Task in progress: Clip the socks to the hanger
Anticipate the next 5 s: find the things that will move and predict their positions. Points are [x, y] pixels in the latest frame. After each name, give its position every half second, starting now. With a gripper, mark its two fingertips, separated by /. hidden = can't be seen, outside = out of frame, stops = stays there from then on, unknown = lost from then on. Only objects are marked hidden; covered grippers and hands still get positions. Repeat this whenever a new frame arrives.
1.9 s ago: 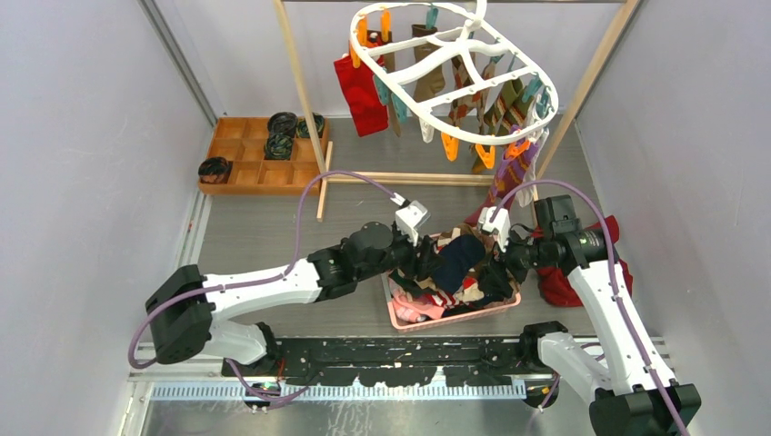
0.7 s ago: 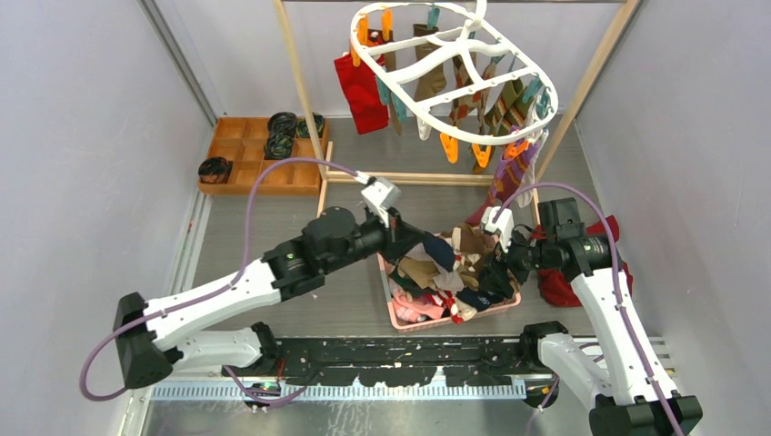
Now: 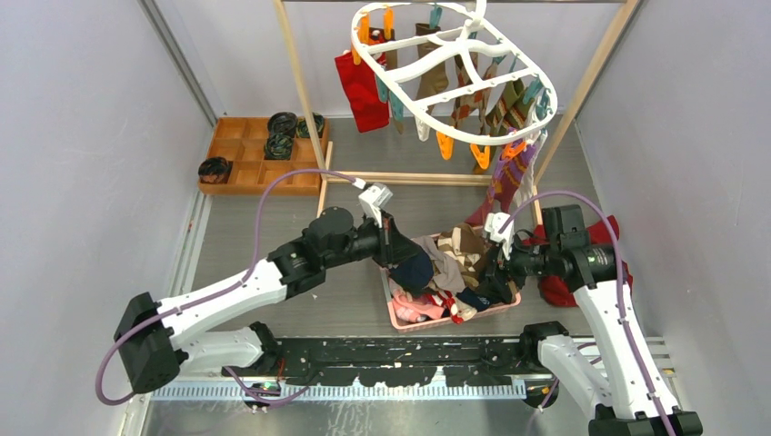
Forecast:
navy sock with red and cream cuff: [412, 267] [434, 264] [448, 262] [455, 260] [455, 260] [455, 260] [455, 260] [455, 260] [455, 260] [455, 260] [458, 251]
robot's left gripper: [420, 248]/[421, 248] [462, 254]/[462, 254] [470, 250]/[471, 250] [462, 242]/[469, 246] [394, 256]/[415, 275] [406, 260]/[422, 268] [421, 255]/[433, 260] [430, 256]/[431, 257] [417, 253]/[426, 258] [425, 259]/[429, 261] [425, 244]/[426, 245]
robot's right gripper: [475, 289]/[484, 258] [466, 278]/[476, 247] [460, 274]/[469, 246] [465, 258]/[466, 256] [467, 260]/[467, 259] [467, 263]/[468, 261] stops

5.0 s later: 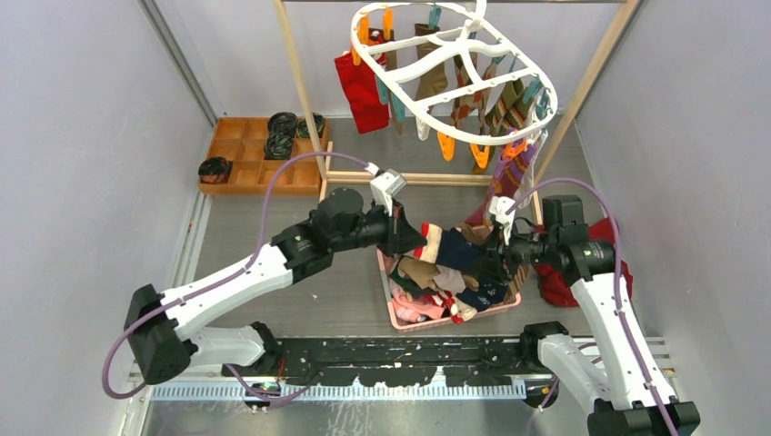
navy sock with red and cream cuff: [458, 251] [461, 249] [464, 247] [469, 256] [471, 267] [469, 274] [468, 272] [467, 271] [453, 263] [440, 255] [438, 255]
robot's left gripper: [425, 240]/[426, 240] [403, 222]/[404, 223] [432, 231]/[432, 233] [453, 245]/[453, 247] [455, 238]/[457, 248] [413, 245]/[425, 280] [440, 239]/[449, 265] [448, 242]/[450, 249] [438, 240]/[438, 241] [422, 229]/[423, 230] [431, 233]/[432, 234]
robot's right gripper: [468, 268]/[472, 253] [483, 280]/[485, 239] [474, 256]/[479, 212] [466, 253]/[468, 221] [462, 245]/[462, 244] [467, 247]/[467, 246] [466, 243]/[466, 242] [466, 242]/[466, 241] [470, 249]/[475, 220] [495, 261]/[517, 221] [482, 263]/[508, 237]

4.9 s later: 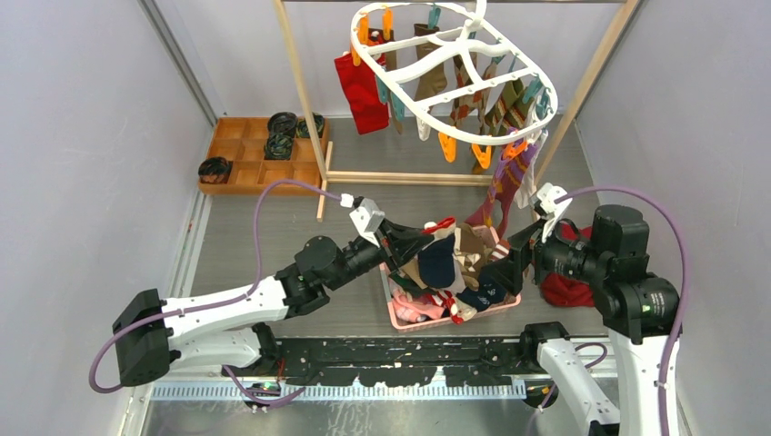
navy sock with red and cream cuff: [437, 254] [442, 259] [447, 262] [452, 265] [458, 267] [459, 270] [466, 264] [469, 258] stops
robot's left gripper: [432, 233]/[433, 234] [445, 239]/[446, 240] [448, 249]/[448, 251] [454, 252]/[455, 253] [459, 235]/[461, 240] [482, 228]/[490, 242] [428, 210]/[448, 237] [433, 199]/[459, 219] [458, 170]/[488, 184] [467, 158]/[496, 169] [471, 148]/[497, 157]
robot's right gripper: [483, 265]/[507, 238] [481, 280]/[496, 241] [476, 266]/[481, 234] [474, 251]/[475, 239] [474, 254]/[474, 253] [472, 245]/[472, 245] [488, 231]/[489, 230] [486, 228]/[486, 228] stops

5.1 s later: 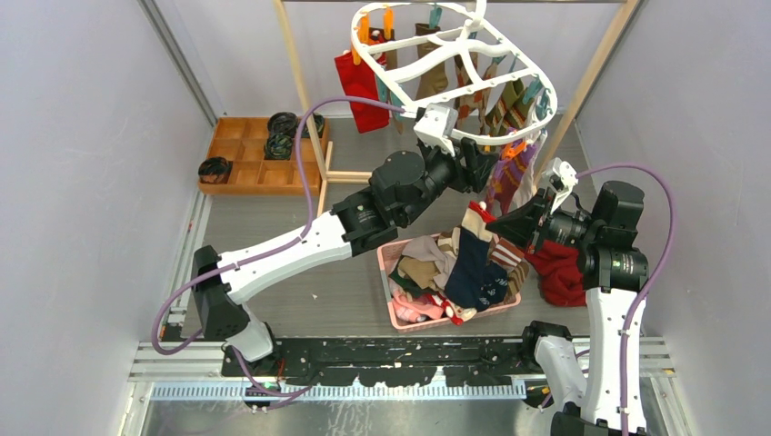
navy sock with red and cream cuff: [470, 255] [470, 255] [470, 255] [470, 255] [472, 253] [483, 241] [487, 227] [488, 213] [486, 210] stops
robot's left gripper: [473, 145]/[498, 154] [479, 144]/[496, 150] [478, 141]/[495, 147] [475, 140]/[494, 145] [480, 141]/[490, 144] stops
robot's right gripper: [488, 223]/[488, 222] [487, 223]/[488, 222] [487, 223]/[488, 222] [488, 223]/[488, 223] [488, 223]/[488, 223] [499, 214]/[499, 213] [512, 187]/[512, 187] [504, 184]/[504, 184] [499, 182]/[500, 182] [498, 180]/[498, 180] [499, 175]/[499, 175]

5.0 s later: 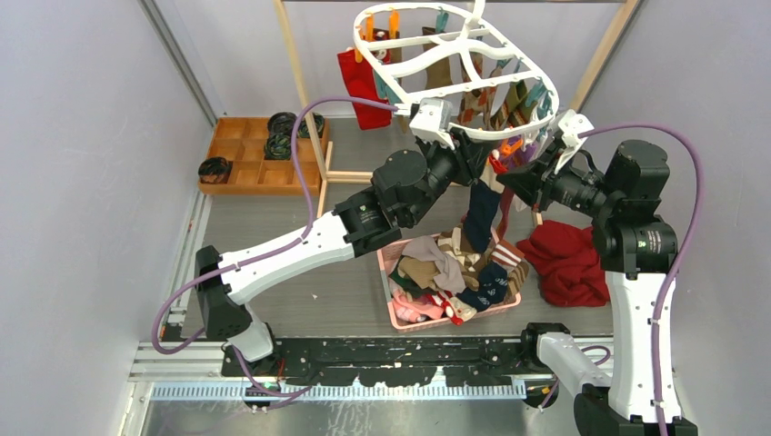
navy sock with red and cream cuff: [483, 207] [483, 208] [484, 208] [482, 212] [487, 213] [495, 217] [486, 219] [484, 215] [482, 211] stops
robot's right gripper: [499, 175]/[499, 174] [496, 178]/[497, 177] [495, 179]/[496, 179] [492, 185]/[492, 184] [500, 186]/[500, 186] [511, 193]/[511, 192] [481, 187]/[481, 187] [490, 177]/[490, 177] stops

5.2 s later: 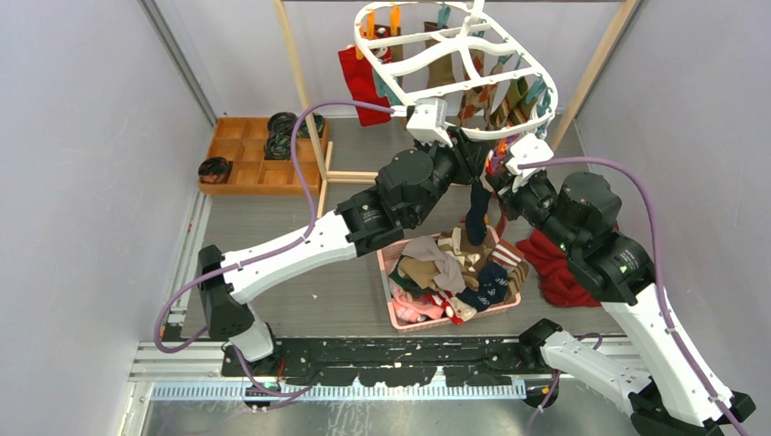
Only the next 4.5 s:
robot's left gripper: [477, 139]/[487, 139] [478, 139]/[488, 139] [478, 139]/[488, 139] [477, 139]/[487, 139] [479, 142]/[489, 142] [478, 143]/[488, 143] [477, 144]/[488, 144] [460, 144]/[489, 143] [434, 166]/[463, 175] [401, 256]/[419, 285]
robot's right gripper: [488, 175]/[489, 174] [487, 175]/[487, 175] [488, 173]/[488, 172] [488, 171]/[489, 170] [489, 166]/[490, 166] [493, 170]/[493, 169] [494, 168]/[494, 168] [493, 168]/[496, 167] [490, 198]/[516, 178] [494, 244]/[516, 221]

